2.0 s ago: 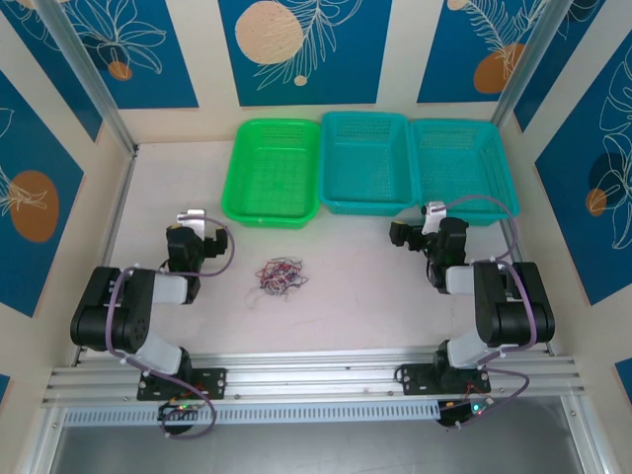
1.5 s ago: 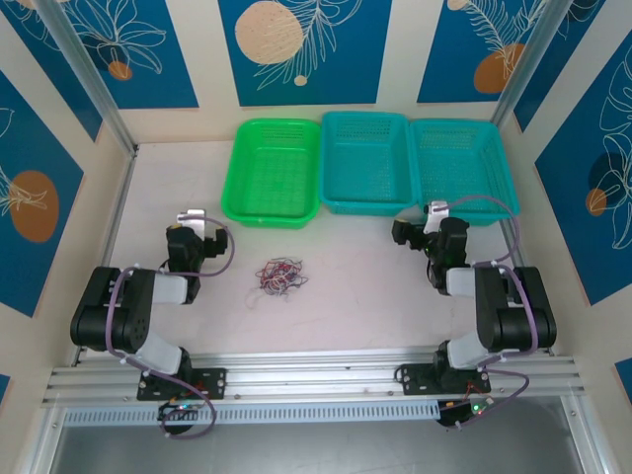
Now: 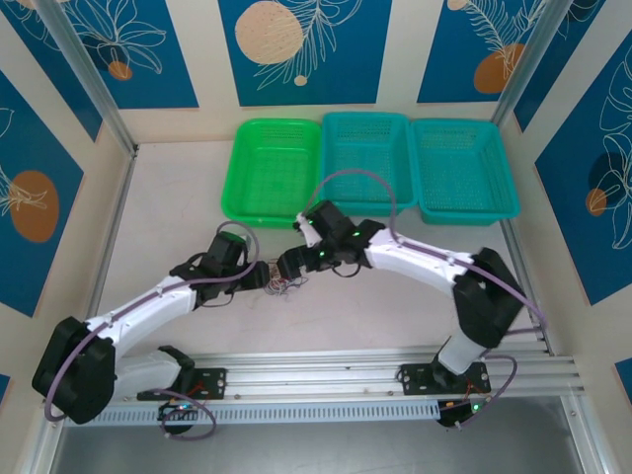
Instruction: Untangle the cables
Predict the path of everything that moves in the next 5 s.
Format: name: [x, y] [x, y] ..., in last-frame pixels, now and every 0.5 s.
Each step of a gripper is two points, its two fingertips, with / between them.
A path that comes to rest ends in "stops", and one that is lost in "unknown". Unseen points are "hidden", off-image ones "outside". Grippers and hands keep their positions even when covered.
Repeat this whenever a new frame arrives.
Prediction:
white cable: [278, 278] [272, 277] [281, 274] [295, 272] [295, 270] [290, 264] [280, 253] [275, 252] [271, 249] [276, 239] [312, 255]
white cable: [280, 276] [276, 274] [290, 271] [313, 269] [325, 275] [339, 286] [367, 290] [373, 293] [385, 295] stops
white cable: [282, 275] [278, 273] [292, 270] [315, 268] [327, 274] [341, 286] [370, 290] [377, 293] [389, 297] stops
black cable: [282, 277] [278, 276] [292, 272] [316, 273] [327, 282] [338, 297] [361, 297] [367, 297] [379, 296] [385, 296] [385, 296]
dark blue cable: [280, 276] [276, 275] [291, 271] [315, 270] [326, 278] [339, 292] [366, 293] [372, 295] [385, 296] stops
red cable: [279, 274] [275, 272] [290, 268] [315, 266] [328, 273] [345, 287] [374, 293] [380, 298] [391, 302] [392, 298] [392, 297]
robot's left gripper: [248, 276]/[265, 274] [238, 302]/[252, 298] [241, 299]/[241, 299] [235, 279]/[235, 279] [245, 263]/[245, 263] [212, 238]/[212, 238] [213, 230]/[213, 230] [206, 234]/[206, 234] [155, 230]/[155, 230] [201, 224]/[208, 221] [284, 247]/[300, 261]
robot's right gripper: [283, 270]/[310, 260] [279, 275]/[293, 270] [295, 272]/[295, 272] [343, 275]/[351, 275] [290, 252]/[306, 246] [340, 270]/[353, 268] [352, 267]/[373, 267] [340, 274]/[358, 273] [400, 275]/[410, 279] [352, 260]/[377, 260] [370, 265]/[394, 271]

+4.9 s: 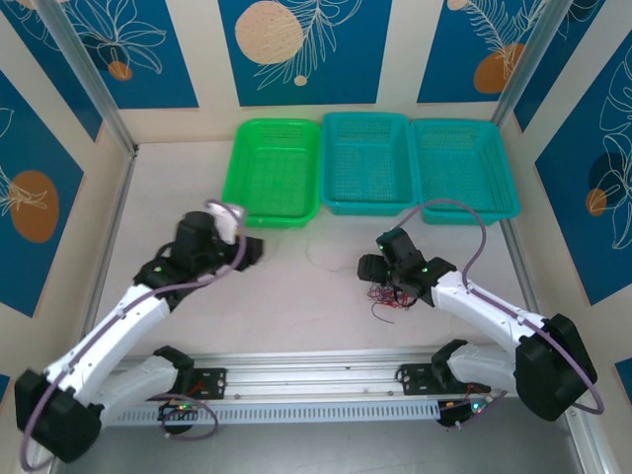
white cable: [306, 249] [327, 270] [334, 270] [331, 255] [286, 211] [268, 171] [278, 162] [277, 175] [278, 179] stops
white cable: [386, 293] [386, 293] [384, 292] [376, 287] [383, 282] [385, 283] [389, 283] [384, 283] [373, 282] [362, 282] [348, 283]
white cable: [390, 295] [390, 295] [388, 294] [379, 288] [386, 284] [389, 285] [393, 285] [388, 285] [377, 284] [366, 284] [353, 285]
black cable: [385, 296] [385, 296] [383, 293] [375, 280] [382, 277] [385, 281] [388, 281] [383, 281] [372, 281] [360, 281] [346, 284]
dark blue cable: [388, 293] [388, 293] [386, 292] [378, 284] [386, 280] [388, 284] [392, 284] [387, 284] [376, 283] [365, 283] [351, 285]
red cable: [392, 297] [392, 297] [390, 297] [380, 296] [389, 290] [397, 292] [401, 293] [396, 293] [385, 293] [374, 293] [360, 295]
robot's left gripper: [244, 236]/[262, 242] [345, 266]/[353, 298] [361, 269]/[361, 269] [337, 238]/[337, 238] [262, 192]/[262, 192] [258, 85]/[258, 86] [273, 69]/[273, 69] [259, 141]/[282, 145] [283, 165]/[309, 174] [317, 244]/[338, 250] [320, 273]/[338, 271]
robot's right gripper: [366, 266]/[391, 270] [380, 263]/[402, 273] [378, 276]/[400, 288] [370, 290]/[371, 290] [370, 274]/[387, 283] [372, 260]/[399, 271] [370, 259]/[397, 270] [380, 258]/[407, 272] [396, 267]/[413, 281] [376, 279]/[381, 281] [361, 286]/[361, 286]

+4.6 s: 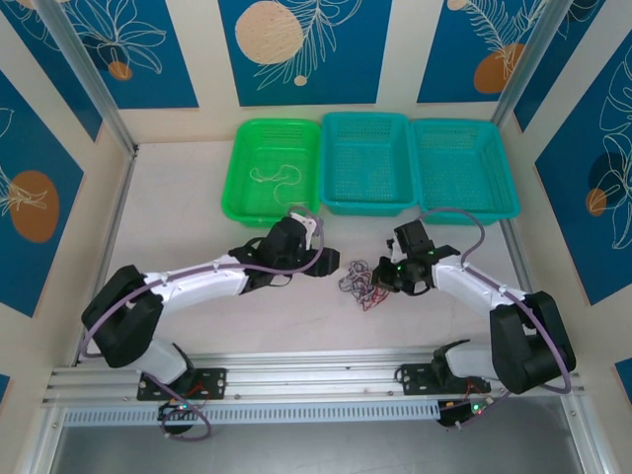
white cable: [359, 281] [346, 283] [328, 276] [316, 273] [313, 275] [299, 263] [289, 276] [291, 282] [299, 283] [307, 282] [308, 279]
white cable: [363, 283] [351, 285] [355, 280] [356, 278] [354, 279] [361, 260] [365, 267] [365, 270] [365, 270] [373, 267] [378, 266]
black cable: [357, 280] [343, 284] [344, 279] [345, 279] [345, 282] [353, 263] [356, 270] [357, 274] [357, 274] [368, 268] [374, 265]
dark blue cable: [362, 282] [349, 285] [354, 280] [355, 279] [353, 281] [360, 259] [364, 268] [364, 272] [364, 272] [373, 267] [378, 264]
red cable: [371, 293] [357, 295] [365, 289] [367, 285] [365, 286] [371, 268] [374, 275] [374, 277] [373, 276] [381, 276] [386, 276]
robot's left gripper: [316, 253]/[337, 257] [324, 274]/[337, 272] [293, 265]/[293, 265] [270, 267]/[270, 267] [273, 266]/[273, 266] [237, 265]/[237, 265] [232, 267]/[246, 266] [305, 268]/[318, 293] [332, 257]/[335, 284] [325, 259]/[325, 259] [286, 254]/[286, 254]
robot's right gripper: [374, 282]/[375, 282] [359, 286]/[359, 286] [368, 282]/[368, 282] [363, 271]/[382, 273] [339, 268]/[356, 266] [365, 259]/[366, 259] [365, 263]/[366, 263] [364, 266]/[365, 266] [363, 264]/[364, 264] [367, 257]/[370, 258] [382, 255]/[401, 264]

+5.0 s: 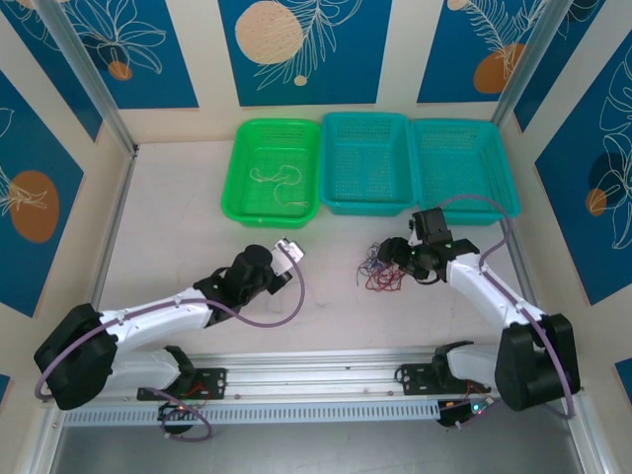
white cable: [308, 279] [289, 223] [273, 172] [273, 164] [276, 181] stops
white cable: [378, 266] [378, 266] [378, 266] [378, 266] [378, 266] [377, 266] [363, 269] [325, 279] [325, 279] [323, 278] [319, 276]
black cable: [374, 265] [374, 265] [374, 265] [374, 265] [374, 265] [374, 265] [360, 268] [324, 280] [325, 280] stops
dark blue cable: [378, 264] [378, 264] [378, 264] [378, 264] [378, 264] [378, 264] [365, 268] [329, 280] [330, 280] [333, 279] [335, 278]
red cable: [386, 276] [385, 276] [384, 276] [384, 276] [384, 276] [383, 276] [368, 280] [331, 293] [332, 292] [338, 289] [347, 286]
robot's left gripper: [286, 254]/[286, 254] [285, 216]/[285, 216] [259, 90]/[259, 90] [271, 122]/[271, 122] [264, 156]/[281, 160] [263, 159]/[283, 165] [296, 234]/[313, 247] [284, 254]/[302, 267] [300, 265]/[314, 275] [315, 266]/[315, 266] [310, 269]/[310, 269]
robot's right gripper: [382, 255]/[401, 264] [358, 261]/[380, 264] [358, 257]/[380, 261] [361, 257]/[383, 261] [364, 258]/[386, 262] [381, 258]/[405, 266] [366, 266]/[369, 267] [323, 272]/[335, 269] [330, 263]/[343, 260] [333, 269]/[346, 267] [332, 283]/[335, 283]

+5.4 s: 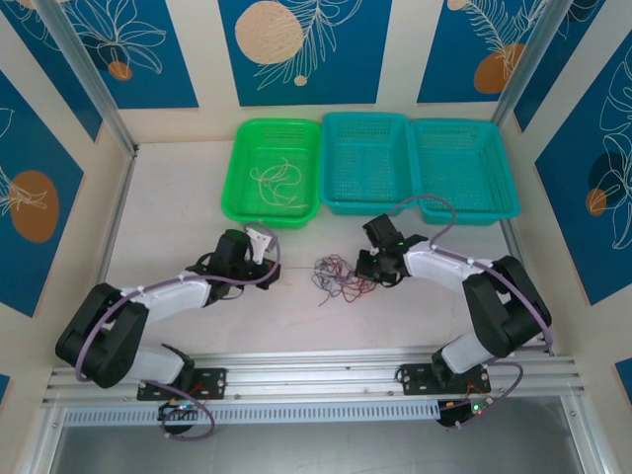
white cable: [316, 274] [315, 274] [316, 271] [322, 265] [325, 266] [326, 269] [325, 274] [326, 274] [318, 268] [287, 254] [285, 186]
black cable: [332, 278] [334, 280] [355, 280] [402, 273] [381, 270] [366, 269] [362, 271] [364, 272] [371, 273] stops
dark blue cable: [338, 276] [340, 278] [361, 277] [408, 273] [386, 271] [371, 270] [366, 272] [368, 272] [377, 274] stops
red cable: [354, 283] [353, 286] [373, 284] [416, 280] [392, 279] [376, 279] [372, 281] [374, 282] [384, 283] stops
robot's left gripper: [280, 268]/[280, 268] [278, 265]/[278, 265] [272, 267]/[272, 267] [220, 262]/[220, 262] [248, 263]/[258, 266] [319, 265]/[324, 290] [341, 247]/[340, 270] [342, 256]/[342, 257] [314, 252]/[314, 252] [253, 235]/[253, 235] [259, 175]/[259, 175]
robot's right gripper: [363, 273]/[363, 273] [345, 268]/[357, 268] [327, 273]/[342, 272] [394, 258]/[398, 260] [378, 262]/[379, 262] [357, 257]/[358, 257] [351, 261]/[352, 261] [353, 260]/[355, 260] [385, 267]/[391, 269] [404, 259]/[411, 263] [386, 240]/[403, 248]

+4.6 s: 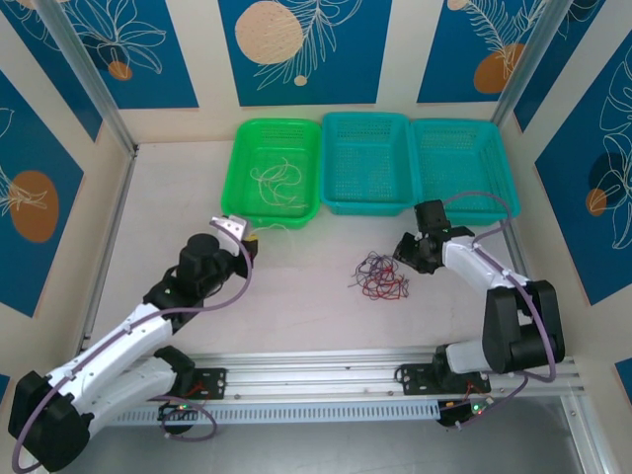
white cable: [279, 251] [286, 170] [268, 177] [266, 182] stops
black cable: [374, 275] [374, 275] [374, 275] [374, 275] [374, 276] [373, 276] [371, 275] [361, 275] [351, 274] [344, 266] [349, 269]
dark blue cable: [380, 275] [380, 275] [380, 275] [380, 275] [380, 276] [379, 277] [382, 277] [386, 281] [390, 282] [393, 275] [391, 275]
red cable: [386, 282] [386, 282] [386, 282] [386, 282] [385, 283] [384, 285] [387, 283] [392, 288] [399, 290] [409, 282] [405, 281]
robot's left gripper: [255, 237]/[255, 237] [260, 154]/[260, 154] [245, 143]/[266, 145] [247, 157]/[274, 162] [325, 246]/[346, 265] [349, 273]/[363, 286] [341, 275]/[341, 275] [292, 263]/[292, 263] [289, 262]/[289, 262] [245, 260]/[245, 260] [261, 267]/[274, 275]
robot's right gripper: [399, 256]/[408, 260] [384, 236]/[401, 244] [381, 236]/[398, 244] [378, 244]/[395, 252] [373, 263]/[386, 268] [372, 269]/[373, 269] [383, 267]/[385, 268] [411, 262]/[416, 266] [365, 267]/[372, 270] [397, 261]/[403, 265] [384, 257]/[389, 260]

